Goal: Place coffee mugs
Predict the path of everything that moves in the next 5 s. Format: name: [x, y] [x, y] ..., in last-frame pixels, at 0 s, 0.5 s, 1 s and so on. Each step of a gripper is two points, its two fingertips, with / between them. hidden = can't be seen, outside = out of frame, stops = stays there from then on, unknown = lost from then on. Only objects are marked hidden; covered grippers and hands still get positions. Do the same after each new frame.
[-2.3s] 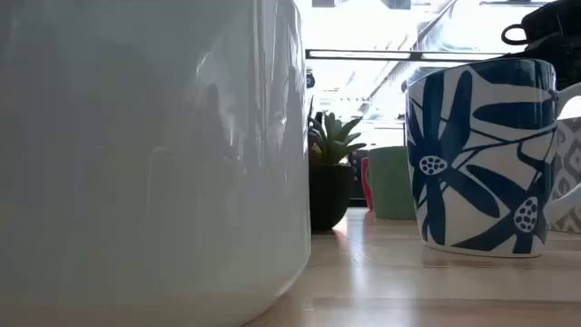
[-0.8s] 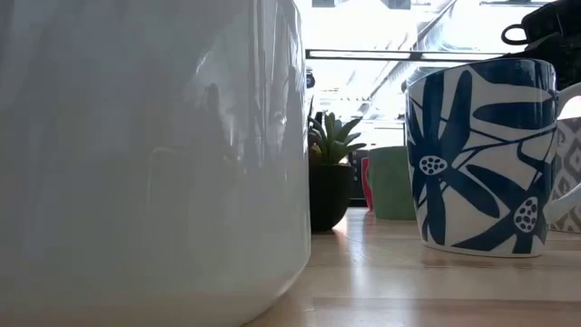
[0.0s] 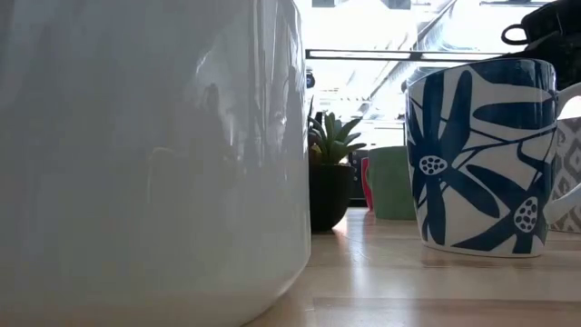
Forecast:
robot's left gripper: [128, 31]/[121, 25] [130, 34]/[124, 29] [131, 32]/[125, 26] [135, 4]/outside outside outside outside outside outside outside outside
robot's right gripper: [474, 69]/[461, 75] [474, 64]/[461, 73] [471, 66]/[459, 74] [465, 53]/[455, 63] outside outside outside outside outside [415, 13]/[418, 20] [403, 67]/[406, 71]

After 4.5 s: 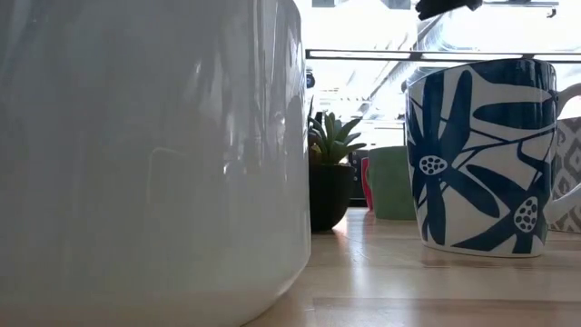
red mug: [382, 184] [382, 184] [382, 184] [382, 184] [382, 184] [382, 184] [383, 183] [387, 179] [362, 134] [336, 88] [310, 83]
robot's right gripper: [415, 13]/[418, 20] [403, 67]/[406, 71] [380, 115]/[382, 117] [386, 139]/[390, 141] [383, 152]/[386, 154] [378, 171]/[380, 171] [379, 178]/[381, 179] [380, 178]/[381, 178] [364, 113]/[364, 113] [328, 66]/[328, 66] [291, 85]/[291, 85]

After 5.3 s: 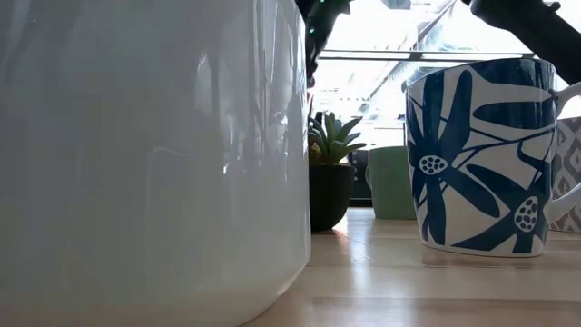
robot's right gripper: [279, 102]/[279, 102] [274, 122]/[274, 122] [273, 122]/[273, 122] [275, 130]/[275, 130] [275, 139]/[275, 139] [275, 143]/[275, 144] [275, 141]/[276, 142] [278, 112]/[280, 114] [329, 34]/[329, 39] outside [507, 32]/[502, 41]

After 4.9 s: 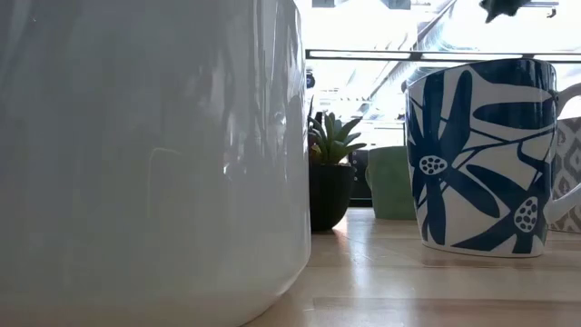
robot's left gripper: outside outside outside outside [174, 32]/[176, 30] [171, 80]/[174, 77] [157, 118]/[160, 114] [169, 138]/[171, 137] [168, 139]/[169, 137] [157, 149]/[156, 148] [166, 149]/[165, 148]
robot's right gripper: [493, 15]/[488, 25] [512, 79]/[506, 86] [465, 86]/[461, 92] [452, 74]/[449, 81] stops

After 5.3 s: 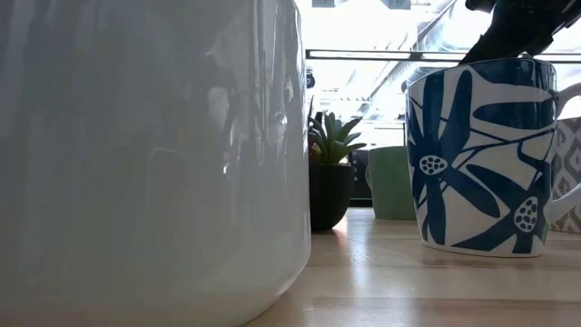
robot's left gripper: [166, 149]/[165, 149] [165, 145]/[165, 145] [162, 105]/[162, 105] [147, 113]/[147, 113] [134, 123]/[134, 123] [132, 125]/[132, 125] [129, 124]/[134, 125] [128, 124]/[136, 125] [127, 115]/[135, 116] [177, 61]/[182, 57] [193, 22]/[192, 12]

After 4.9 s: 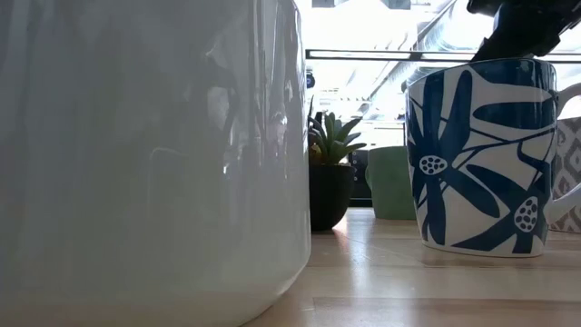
green mug: [398, 183] [398, 183] [398, 183] [398, 183] [398, 183] [398, 183] [398, 183] [397, 181] [385, 160] [341, 81] [298, 2]
robot's left gripper: [192, 26]/[193, 16] [185, 32]/[180, 19] [154, 25]/[148, 8] [161, 39]/[155, 22] [168, 17]/outside [168, 17]/outside [168, 18]/outside [168, 17]/outside [168, 18]/outside [168, 18]/outside [171, 20]/[165, 2]
robot's right gripper: [462, 78]/[459, 86] [439, 45]/[434, 55] [402, 16]/[400, 26] [405, 38]/[407, 43] [410, 115]/[413, 117] [399, 151]/[405, 151] [397, 169]/[404, 167] [396, 187]/[402, 185] [396, 158]/[396, 158] [346, 59]/[346, 59] [302, 23]/[302, 23]

